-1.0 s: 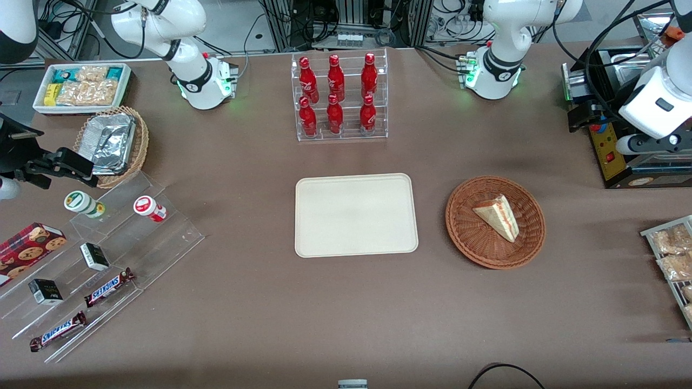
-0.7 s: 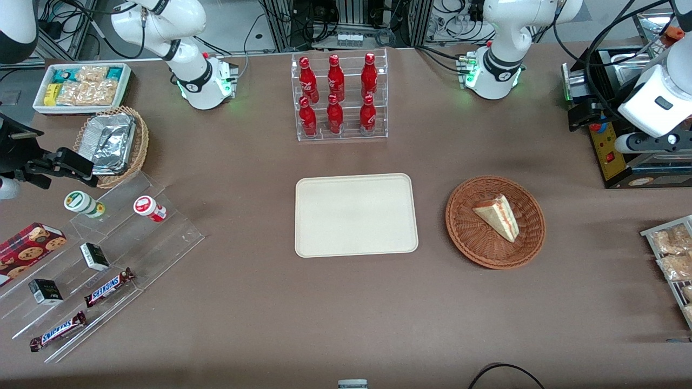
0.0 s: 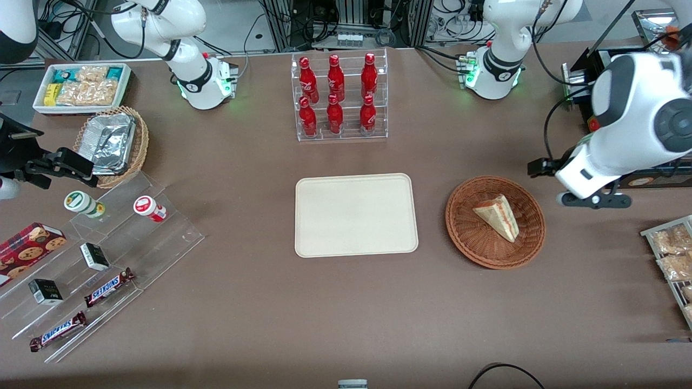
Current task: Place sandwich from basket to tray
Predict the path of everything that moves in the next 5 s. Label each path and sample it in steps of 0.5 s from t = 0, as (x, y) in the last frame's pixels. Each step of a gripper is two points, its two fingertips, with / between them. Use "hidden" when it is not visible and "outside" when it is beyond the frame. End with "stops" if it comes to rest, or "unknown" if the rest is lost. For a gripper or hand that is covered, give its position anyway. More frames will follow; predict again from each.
triangular wrapped sandwich: (497, 217) (497, 217) (497, 217) (497, 217) (497, 217) (498, 217) (497, 215) (492, 212) hidden (365, 214) (363, 214)
gripper: (533, 174)/(571, 175) (513, 193)/(547, 193) (501, 199)/(528, 183) (495, 213)/(512, 190) (490, 219)/(506, 197) (489, 216)/(500, 200) (497, 206)/(501, 201) (479, 201)/(485, 198) (420, 202)/(426, 200) (375, 199)/(380, 197) (358, 198)/(362, 197)

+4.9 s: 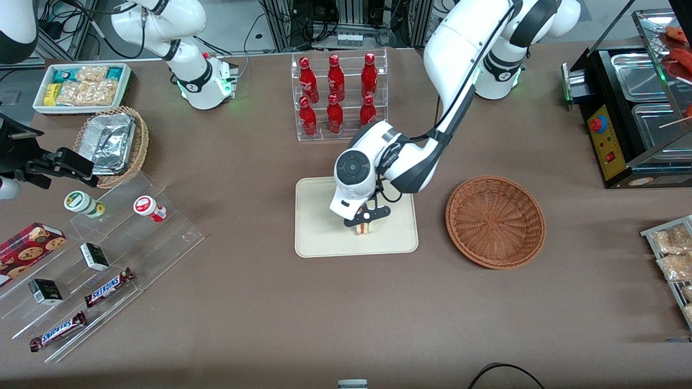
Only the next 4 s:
gripper: (360, 199)/(364, 197) (360, 204)/(365, 203) (356, 208)/(369, 203) (351, 211)/(380, 201) (387, 201)/(421, 194) (447, 201)/(483, 197) (496, 174)/(535, 173) (524, 157)/(565, 157) (560, 126)/(605, 125)

